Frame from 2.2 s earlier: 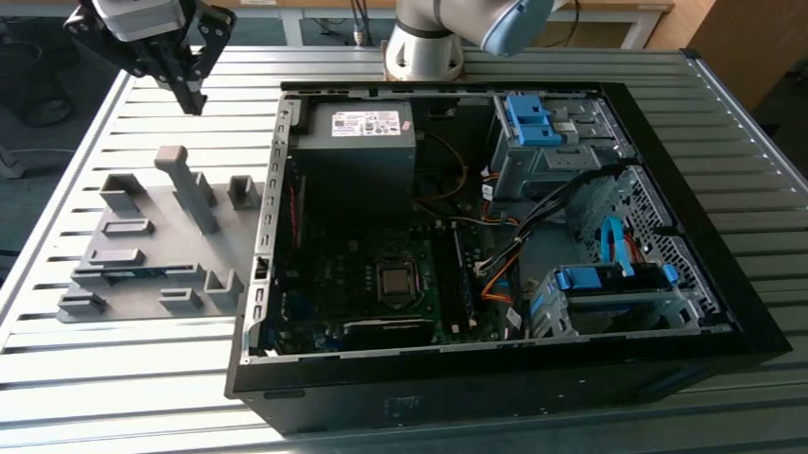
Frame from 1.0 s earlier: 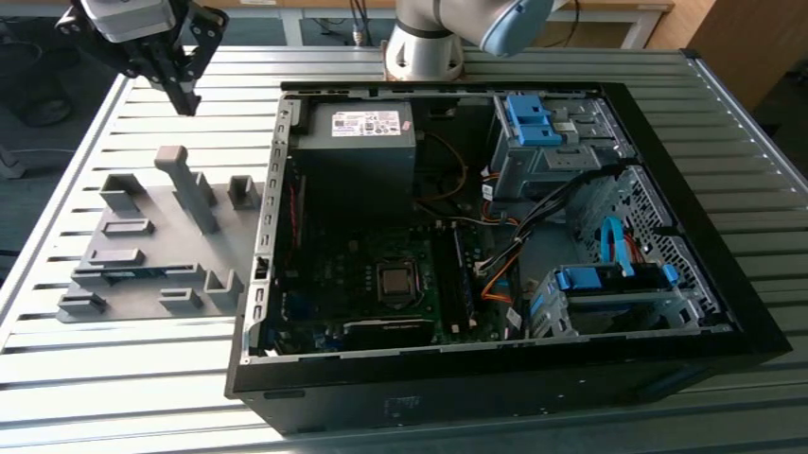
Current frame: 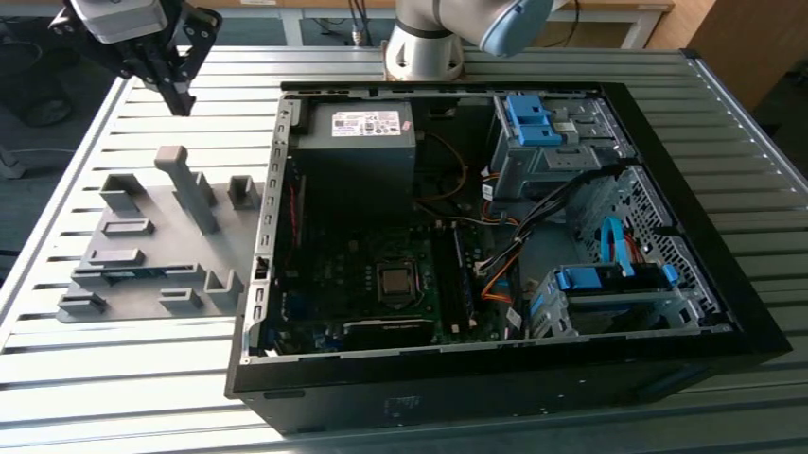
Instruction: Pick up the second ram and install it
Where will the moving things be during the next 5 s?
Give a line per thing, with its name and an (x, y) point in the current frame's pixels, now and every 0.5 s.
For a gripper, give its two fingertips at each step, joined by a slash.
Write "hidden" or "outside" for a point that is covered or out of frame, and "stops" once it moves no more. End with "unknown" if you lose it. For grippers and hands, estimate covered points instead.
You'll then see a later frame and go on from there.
gripper: (187, 112)/(186, 112) (184, 112)/(184, 112) (182, 112)/(181, 112) (180, 113)/(179, 113) (177, 113)/(176, 113) (174, 113)/(174, 113) (171, 113)/(171, 113) (169, 114)/(168, 114) (166, 114)/(165, 114) stops

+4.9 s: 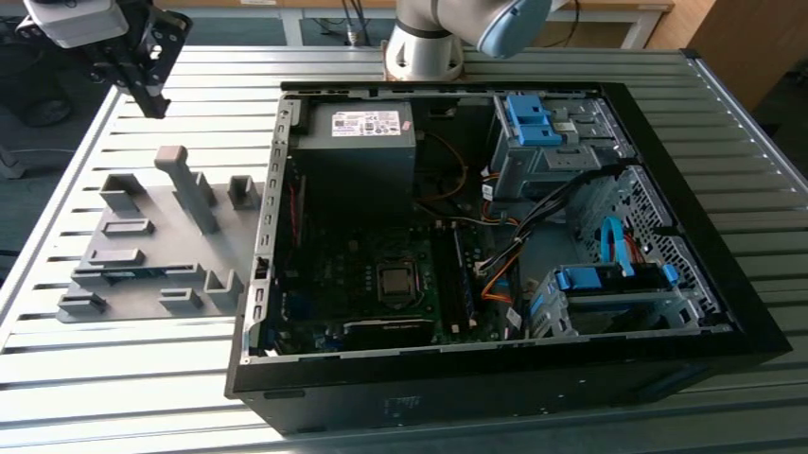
gripper: (161, 114)/(160, 114) (158, 115)/(157, 115) (155, 115)/(154, 115) (152, 115)/(152, 115) (149, 115)/(149, 115) (146, 116)/(146, 116) (143, 116)/(143, 116) (140, 116)/(140, 116) (137, 116)/(137, 116) stops

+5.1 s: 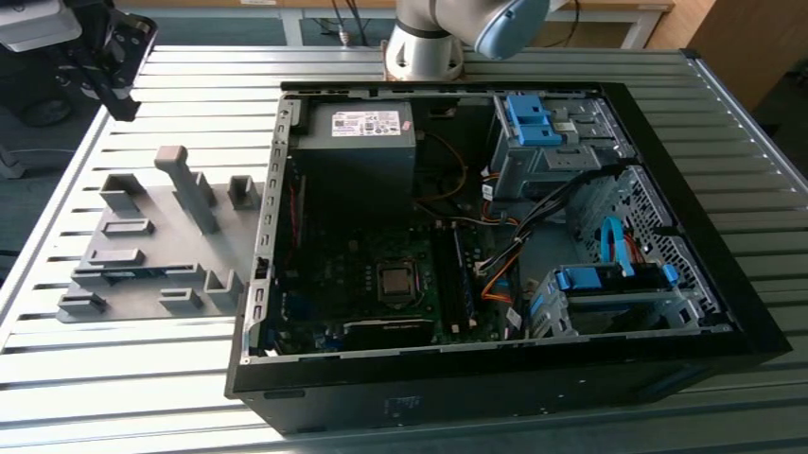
gripper: (131, 117)/(130, 117) (128, 117)/(127, 117) (125, 117)/(124, 117) (122, 117)/(121, 117) (119, 118)/(118, 118) (115, 118)/(115, 118) (112, 118)/(112, 118) (108, 119)/(108, 119) (104, 119)/(103, 119) (98, 120)/(97, 120) (92, 120)/(91, 120)

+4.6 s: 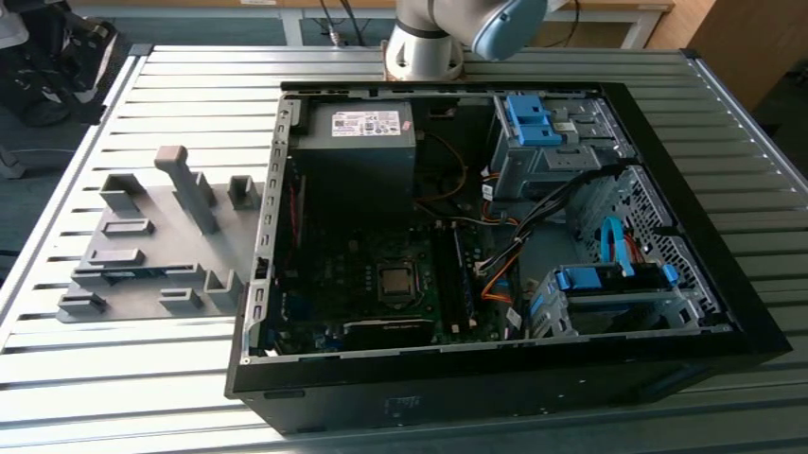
gripper: (97, 120)/(96, 120) (90, 120)/(89, 120) (82, 121)/(82, 121) (77, 121)/(77, 121) (77, 121)/(76, 121) (77, 121)/(76, 121) (77, 121)/(76, 121) (76, 123)/(75, 123) stops

